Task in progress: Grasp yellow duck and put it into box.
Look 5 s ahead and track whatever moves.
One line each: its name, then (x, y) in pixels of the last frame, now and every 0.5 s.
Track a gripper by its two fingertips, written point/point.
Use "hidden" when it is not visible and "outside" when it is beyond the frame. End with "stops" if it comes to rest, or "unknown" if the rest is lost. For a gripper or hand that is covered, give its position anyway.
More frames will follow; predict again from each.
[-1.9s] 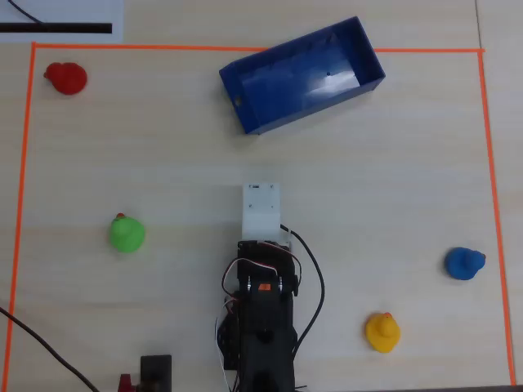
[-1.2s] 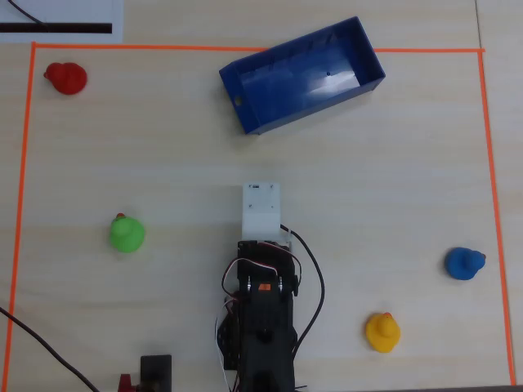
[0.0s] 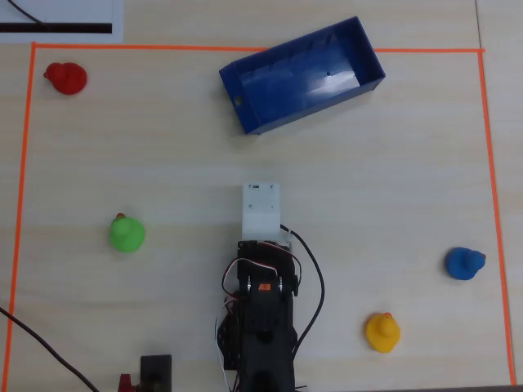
gripper: (263, 245)/(260, 245) (263, 245)/(260, 245) (262, 245)/(259, 245) (267, 240)/(265, 240) (340, 161)/(328, 156) (452, 268)/(434, 224) (394, 359)/(399, 297) (389, 377)/(403, 315) (382, 364)/(392, 305) (377, 364)/(382, 315) (393, 356)/(394, 349)

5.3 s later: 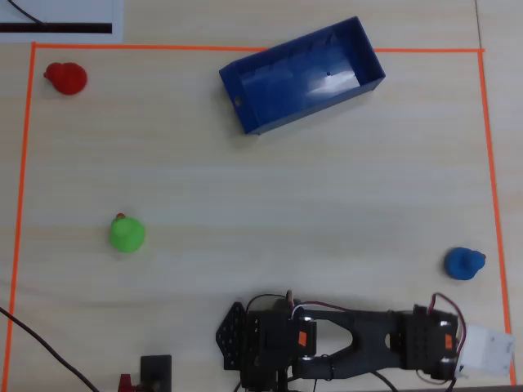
yellow rubber duck: hidden (370, 200) (294, 105) (305, 67) (322, 67) (321, 66) (313, 64) stops
gripper: (423, 329)/(424, 321) (352, 201)/(348, 193) (292, 104)/(285, 99) (301, 64)/(295, 60) (324, 69)/(312, 62) (324, 74)/(306, 64) (324, 79)/(286, 58) (356, 49)/(344, 35) (268, 188)/(268, 188) (253, 239)/(253, 239) (254, 244)/(254, 244)

